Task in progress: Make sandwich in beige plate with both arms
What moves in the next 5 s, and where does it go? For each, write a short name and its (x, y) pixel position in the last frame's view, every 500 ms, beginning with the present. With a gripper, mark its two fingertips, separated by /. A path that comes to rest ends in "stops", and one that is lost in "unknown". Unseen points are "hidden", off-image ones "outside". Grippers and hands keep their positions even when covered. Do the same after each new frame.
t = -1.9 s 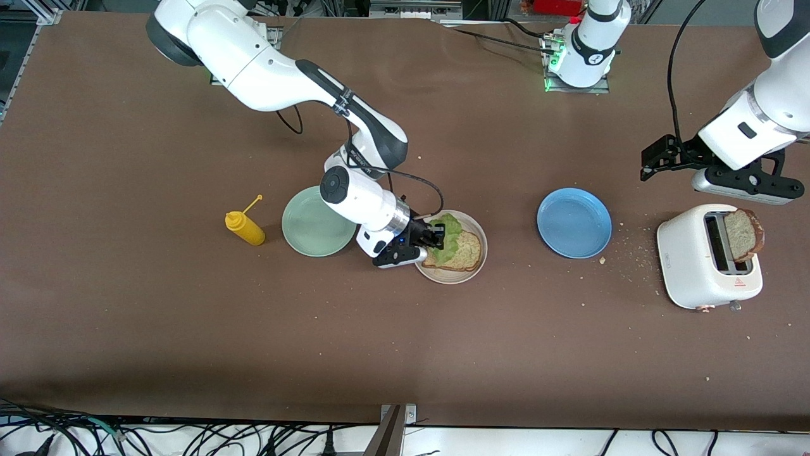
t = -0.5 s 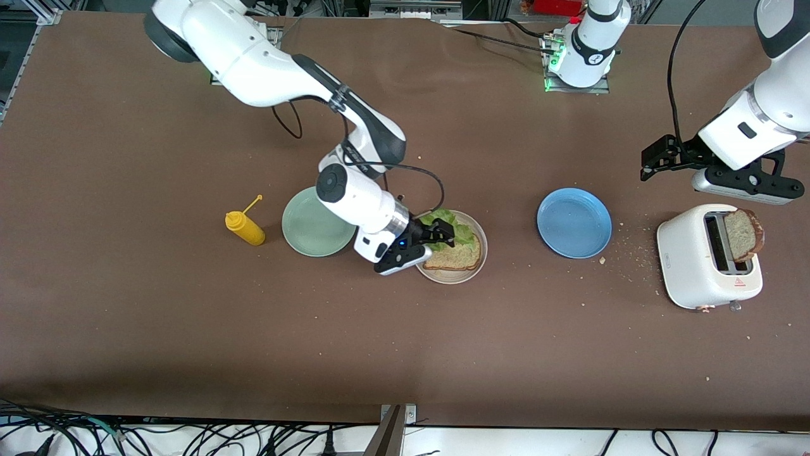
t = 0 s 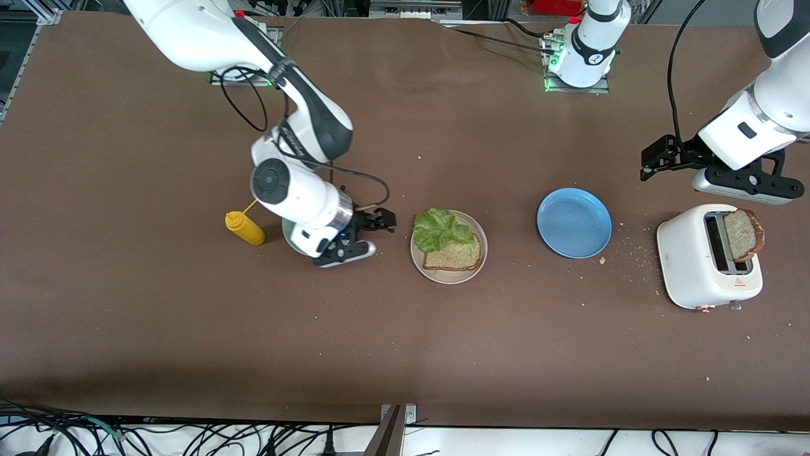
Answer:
robot's left gripper: (644, 176)/(693, 186) (644, 176)/(693, 186) (644, 176)/(693, 185) (644, 176)/(693, 185) (644, 176)/(693, 185) (644, 176)/(693, 185) (644, 176)/(693, 185) (644, 176)/(693, 186) (698, 209)/(747, 210) (734, 226)/(779, 225) (738, 242)/(777, 241)
robot's right gripper: (356, 239)/(389, 230) (278, 222)/(314, 215) (193, 209)/(233, 202) (129, 183)/(175, 178) (98, 153)/(148, 150) (72, 135)/(125, 133) (71, 138)/(124, 136) (73, 140)/(126, 138) (78, 145)/(130, 143) stops

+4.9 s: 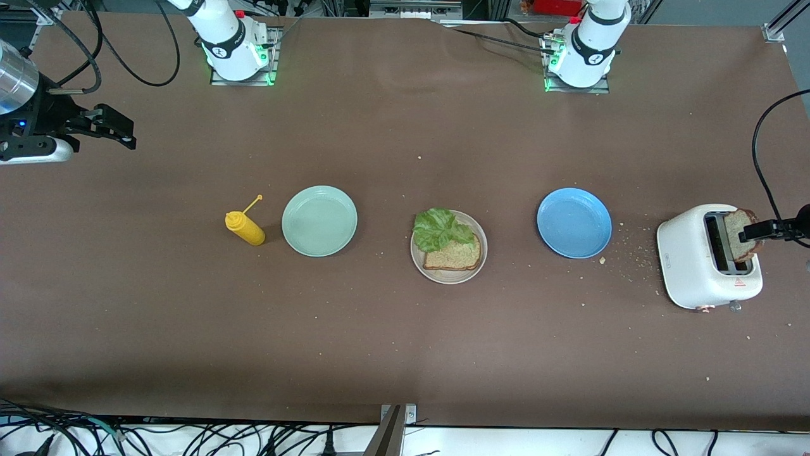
slice of brown bread: (743, 236) (743, 236) (731, 233) (712, 229) (693, 224) (564, 215) (475, 203) (452, 221) (448, 235) (453, 245) (456, 248)
robot's left gripper: (741, 238)/(783, 237) (741, 240)/(765, 241) (748, 236)/(753, 236) (777, 215)/(782, 215) (713, 217)/(717, 218) (573, 211)/(576, 212) (488, 207)/(490, 208) (464, 226)/(465, 227) (461, 239)/(463, 240) (464, 240)/(474, 251) (476, 240)/(491, 257)

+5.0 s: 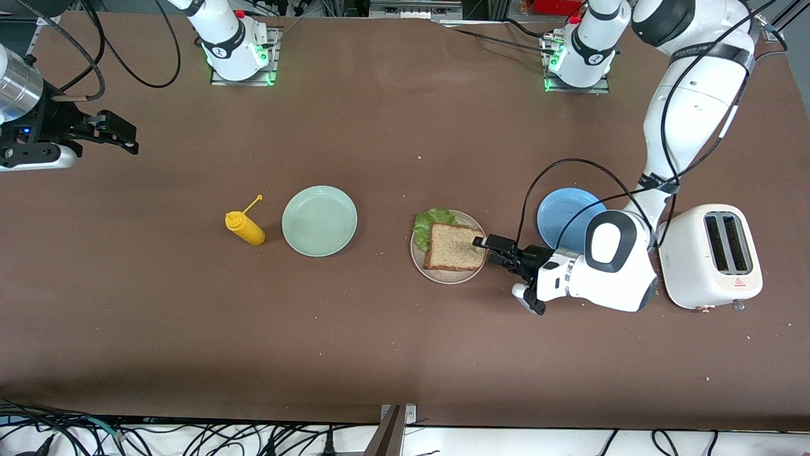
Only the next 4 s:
robot's left gripper: (475, 240)/(489, 257) (487, 237)/(509, 253) (529, 230)/(564, 246) (584, 221)/(630, 236) (621, 185)/(672, 195) (632, 156)/(683, 165) (636, 159)/(687, 166) stops

